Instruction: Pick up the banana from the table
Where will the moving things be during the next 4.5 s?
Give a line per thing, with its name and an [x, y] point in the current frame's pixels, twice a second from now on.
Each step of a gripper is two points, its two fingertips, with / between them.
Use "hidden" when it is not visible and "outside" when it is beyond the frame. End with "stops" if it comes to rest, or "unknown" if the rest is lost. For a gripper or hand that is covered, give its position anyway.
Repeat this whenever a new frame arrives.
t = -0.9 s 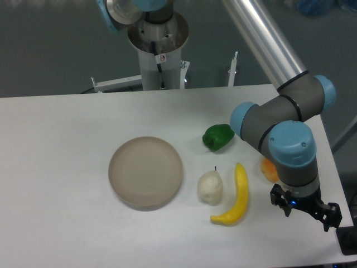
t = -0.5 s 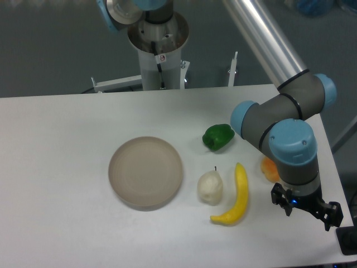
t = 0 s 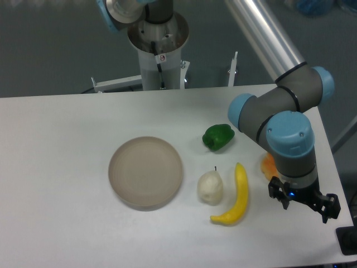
yellow banana: [237, 201] [237, 201] [237, 201] [237, 201] [237, 201] [237, 201] [239, 201] [246, 201] [259, 197] [273, 191]
gripper: [326, 220]/[289, 206] [296, 202]/[262, 192] [281, 196]/[249, 188] [277, 204]/[245, 198] [267, 199]/[237, 190] [262, 202]/[233, 193] [252, 200]/[239, 196] [255, 200]/[242, 196] [275, 198]/[261, 194] [290, 193]/[275, 188]

